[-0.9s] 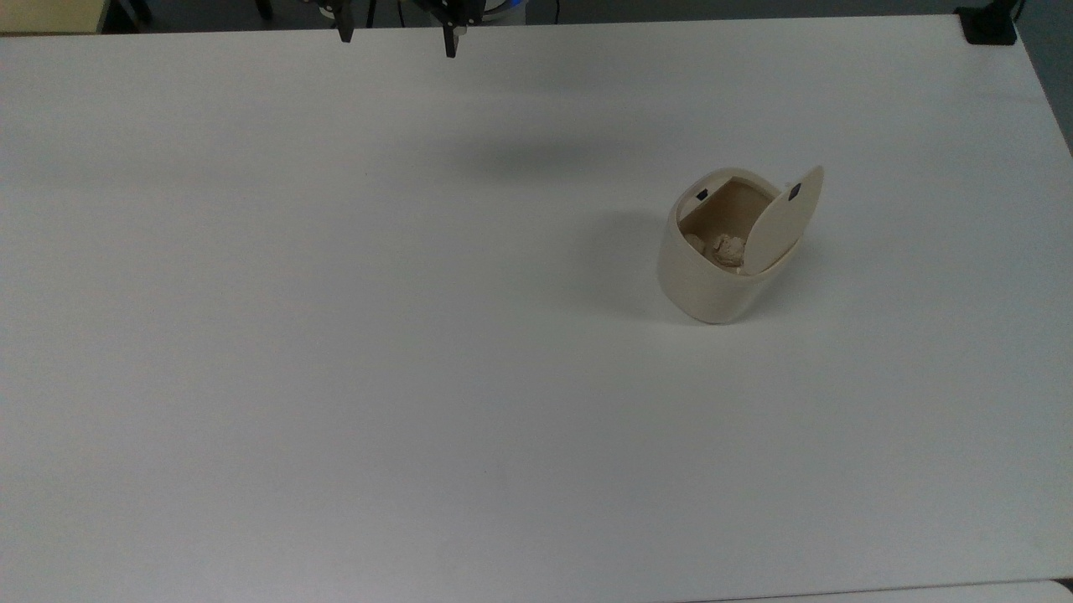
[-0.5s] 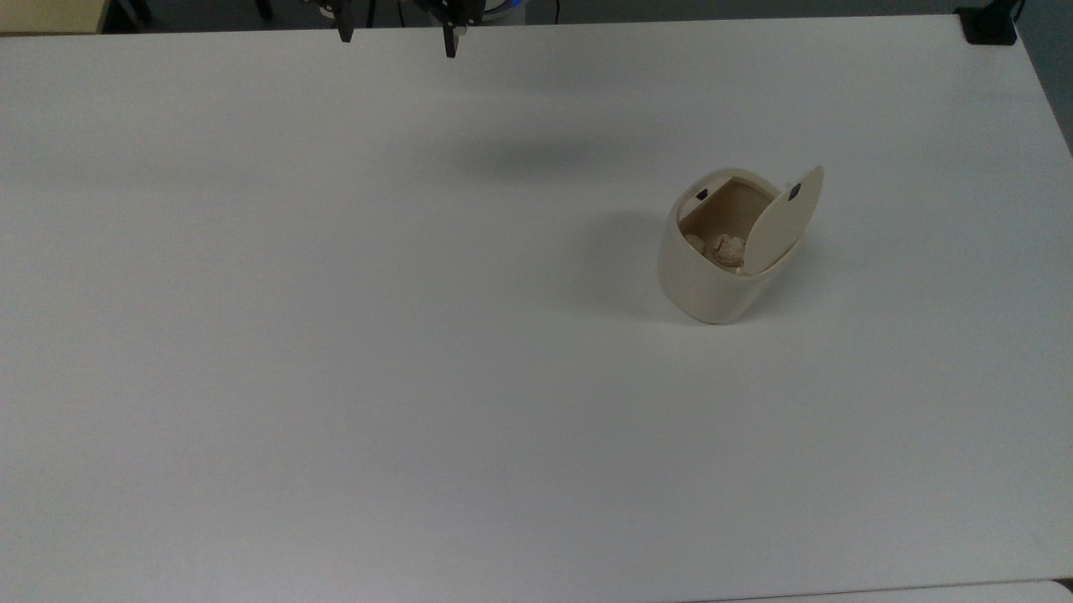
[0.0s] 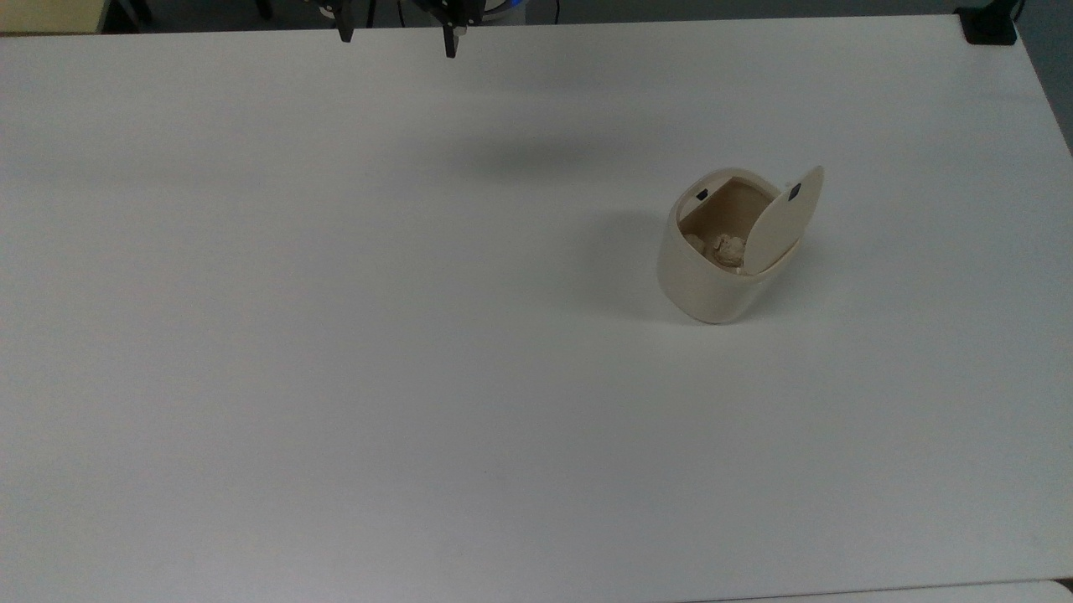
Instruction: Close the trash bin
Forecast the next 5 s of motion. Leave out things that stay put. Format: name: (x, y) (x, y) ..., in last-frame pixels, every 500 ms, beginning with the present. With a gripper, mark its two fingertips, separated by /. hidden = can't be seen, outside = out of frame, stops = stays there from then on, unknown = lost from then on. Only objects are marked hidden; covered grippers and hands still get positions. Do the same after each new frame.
beige trash bin lid: (783, 221) (783, 221) (783, 221) (783, 221) (783, 221) (783, 221) (783, 221) (783, 221) (773, 217) (754, 214) (743, 217)
gripper: (355, 34)/(449, 48) (355, 34)/(449, 48) (358, 40)/(449, 54) (396, 59)/(418, 61) (470, 73)/(480, 72) (611, 121)/(627, 113) (755, 147)/(765, 141) (834, 185)/(841, 181) (801, 206)/(801, 206) (740, 166)/(741, 166) (722, 184)/(722, 184)

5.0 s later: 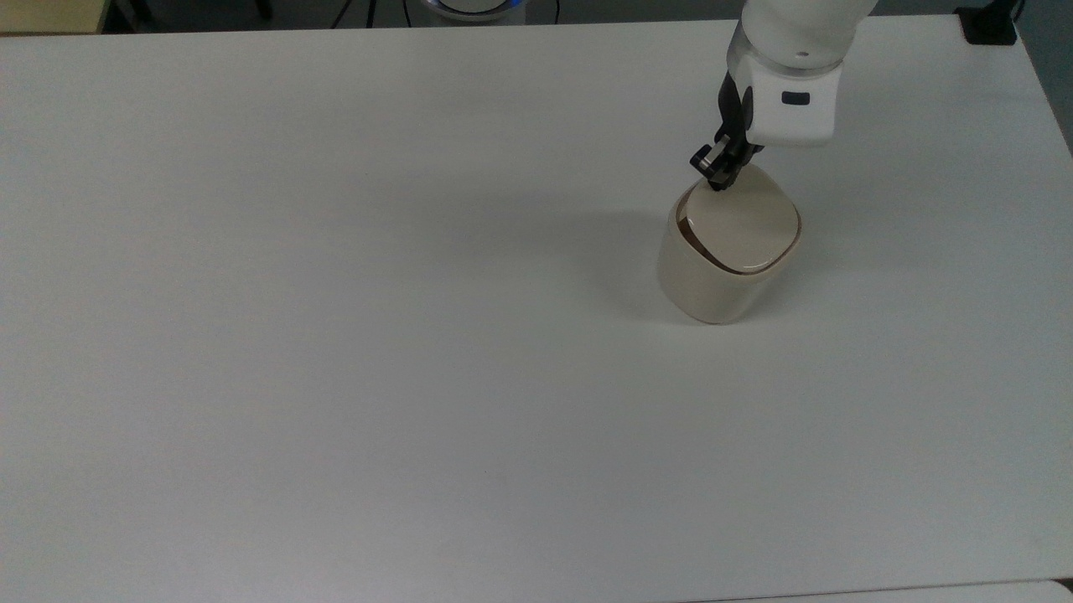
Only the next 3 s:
gripper: (722, 187)/(722, 187) (727, 217)/(727, 217) (727, 219)/(727, 218) (706, 186)/(709, 184) (538, 86)/(571, 81) (375, 37)/(466, 42) (343, 34)/(437, 44)

